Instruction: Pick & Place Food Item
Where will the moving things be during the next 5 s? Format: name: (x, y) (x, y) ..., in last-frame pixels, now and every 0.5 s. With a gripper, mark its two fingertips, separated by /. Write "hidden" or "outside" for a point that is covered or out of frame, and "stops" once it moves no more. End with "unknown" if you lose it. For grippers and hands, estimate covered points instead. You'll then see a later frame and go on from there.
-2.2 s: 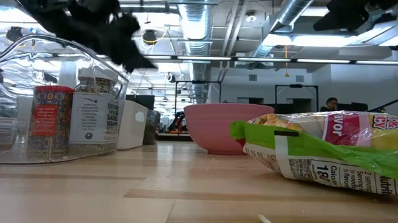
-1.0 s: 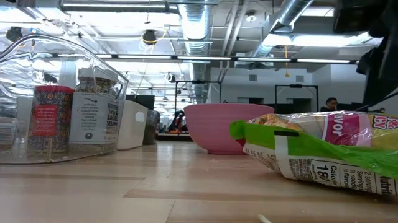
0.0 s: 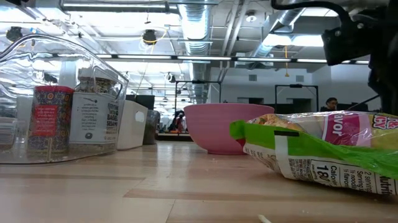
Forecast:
robot's right gripper: outside/(395, 137) (381, 134)/(381, 134) outside outside outside outside outside outside outside outside outside

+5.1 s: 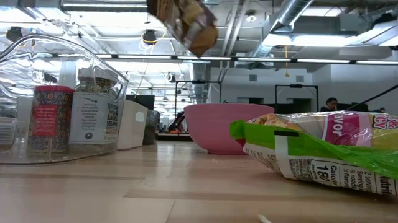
brown snack packet: (185, 19) (149, 28) (114, 14) (28, 53) (18, 65) (8, 77) (0, 87) stops
robot's left gripper: outside (140, 3)/(140, 3) outside (27, 28)/(27, 28) outside outside outside (6, 65)/outside (42, 14)/outside outside outside

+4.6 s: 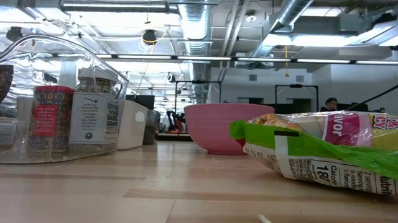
green and pink ramen packet: (336, 152) (336, 152) (336, 152) (336, 152) (335, 152) (343, 152) (316, 116) (313, 54) (333, 17) (293, 18) (285, 12)
robot's right gripper: outside outside outside/(364, 24) outside/(379, 118) outside outside outside (373, 31)/(373, 31) outside outside outside

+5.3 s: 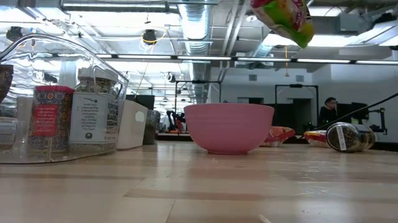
green and pink ramen packet: (284, 11) (265, 7) (246, 4) (212, 27) (167, 66) (155, 90) (150, 101) (144, 105) (143, 108) stops
robot's left gripper: outside outside outside outside (163, 35)/(163, 35) (150, 64)/(150, 64) (134, 87)/(134, 87) (128, 107)/(128, 107) (134, 102)/(136, 100) (141, 84)/(143, 81) (149, 99)/(149, 99)

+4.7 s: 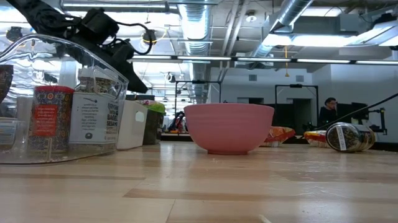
green and pink ramen packet: (143, 109) (143, 113) (143, 115) (142, 117) (142, 119) stops
robot's left gripper: (147, 90)/(148, 89) (150, 106)/(150, 106) (143, 114)/(143, 114) (142, 115)/(142, 115) (147, 105)/(147, 105) (141, 115)/(141, 115) (148, 89)/(148, 89) (150, 114)/(150, 114) (157, 56)/(157, 55) outside outside

